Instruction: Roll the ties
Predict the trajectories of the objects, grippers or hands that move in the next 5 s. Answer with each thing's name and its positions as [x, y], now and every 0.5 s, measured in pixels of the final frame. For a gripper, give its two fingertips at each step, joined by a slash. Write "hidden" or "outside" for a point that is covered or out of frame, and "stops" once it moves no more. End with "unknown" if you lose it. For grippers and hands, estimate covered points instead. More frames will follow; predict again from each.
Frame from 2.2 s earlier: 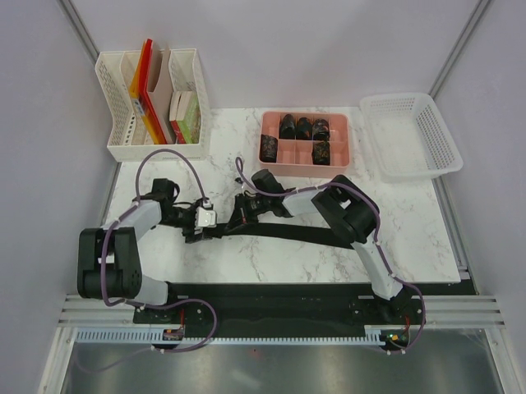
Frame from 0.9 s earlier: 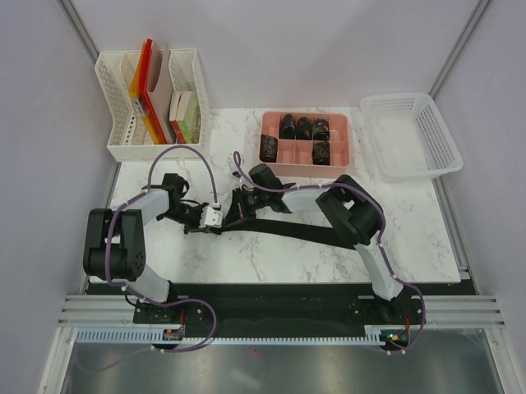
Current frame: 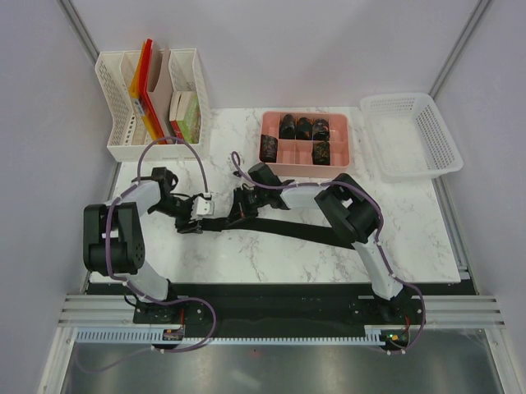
robot's left gripper: [205, 216]/[203, 232] [206, 216]/[205, 227] [219, 214]/[218, 222] [225, 218]/[224, 228] [225, 219]/[224, 226] [225, 219]/[224, 224] [224, 219]/[223, 223] [223, 218]/[222, 223] [218, 211]/[218, 223] [220, 205]/[220, 227] [225, 213]/[225, 223]
robot's right gripper: [229, 224]/[229, 224] [227, 223]/[227, 223] [227, 224]/[227, 224] [227, 224]/[227, 224] [227, 221]/[229, 221] [232, 213]/[238, 214] [226, 214]/[232, 215] [228, 215]/[228, 215] [233, 218]/[233, 218] stops

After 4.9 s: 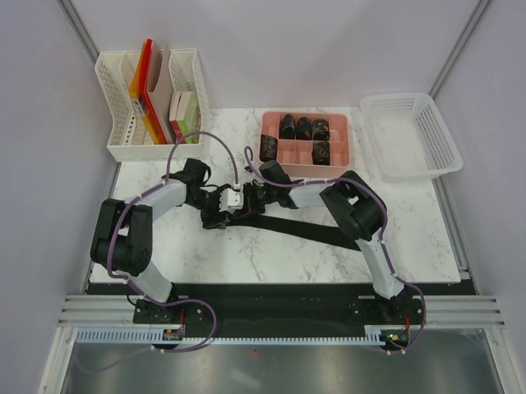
robot's left gripper: [226, 208]/[225, 227] [224, 214]/[224, 223] [223, 215]/[223, 223] [230, 213]/[230, 222] [232, 216]/[232, 222] [231, 216]/[231, 222] [231, 217]/[231, 222] [229, 219]/[228, 230] [230, 216]/[229, 235] [235, 212]/[234, 230] [234, 223]/[233, 228]
robot's right gripper: [234, 218]/[234, 218] [235, 217]/[235, 217] [235, 218]/[235, 218] [235, 218]/[235, 218] [236, 216]/[238, 216] [240, 211]/[246, 213] [236, 216]/[237, 217] [242, 225]/[242, 225] [247, 226]/[247, 226] stops

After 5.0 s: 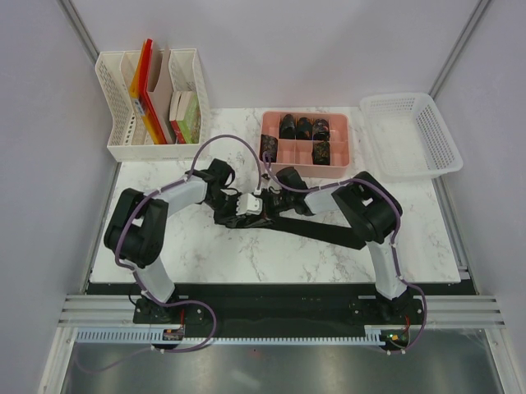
robot's left gripper: [235, 222]/[234, 226] [227, 231]/[226, 236] [227, 232]/[226, 236] [227, 232]/[226, 236] [227, 231]/[226, 236] [227, 231]/[226, 236] [226, 230]/[226, 237] [224, 220]/[225, 234] [230, 222]/[230, 237] [230, 224]/[230, 235] [247, 223]/[247, 234]
robot's right gripper: [247, 224]/[248, 225] [257, 223]/[261, 224] [236, 222]/[241, 225] [235, 227]/[238, 229] [234, 226]/[238, 228] [237, 229]/[241, 233] [238, 231]/[238, 231] [246, 231]/[246, 231] stops

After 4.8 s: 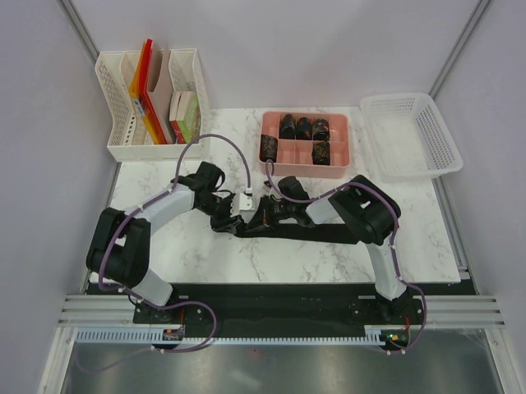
robot's left gripper: [236, 222]/[236, 232] [248, 223]/[248, 232] [248, 225]/[248, 232] [248, 225]/[247, 232] [246, 225]/[246, 232] [246, 225]/[246, 232] [246, 223]/[246, 234] [242, 221]/[242, 237] [242, 218]/[242, 236] [237, 224]/[238, 231] [239, 220]/[239, 227]
robot's right gripper: [246, 231]/[246, 231] [246, 231]/[246, 231] [247, 230]/[248, 231] [253, 226]/[256, 227] [249, 218]/[254, 222] [249, 224]/[252, 226] [254, 227]/[254, 227] [258, 229]/[258, 229] [259, 229]/[259, 229] [252, 227]/[252, 227] [252, 227]/[252, 227]

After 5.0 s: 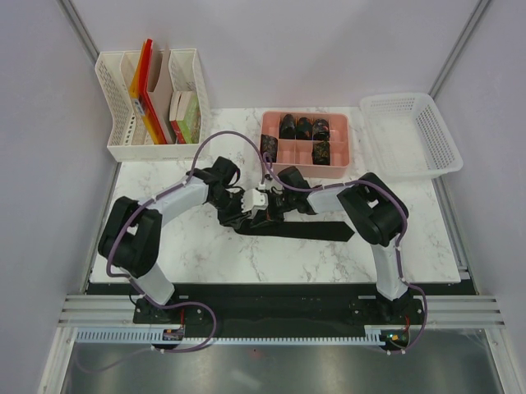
robot's left gripper: [239, 220]/[239, 227] [246, 217]/[247, 231] [239, 216]/[239, 234] [243, 221]/[242, 231] [242, 220]/[242, 232] [249, 218]/[248, 226] [253, 219]/[253, 229] [254, 222]/[253, 231] [240, 220]/[240, 234] [241, 222]/[241, 230] [250, 221]/[250, 232]

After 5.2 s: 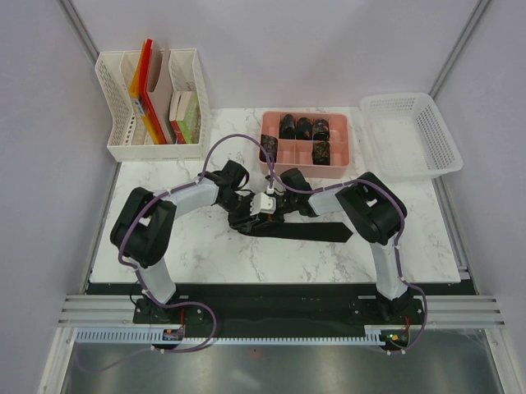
robot's left gripper: [251, 222]/[250, 231] [252, 223]/[252, 232] [252, 223]/[252, 232] [252, 223]/[252, 232] [252, 223]/[252, 231] [254, 223]/[253, 233] [254, 223]/[253, 237] [258, 224]/[258, 240] [264, 226]/[264, 236] stops
robot's right gripper: [252, 227]/[252, 227] [253, 226]/[255, 227] [256, 215]/[260, 217] [251, 220]/[255, 223] [255, 222]/[255, 222] [259, 224]/[259, 224] [265, 225]/[265, 225] [269, 229]/[269, 229] [270, 229]/[270, 229] [272, 228]/[272, 228] [275, 233]/[275, 233]

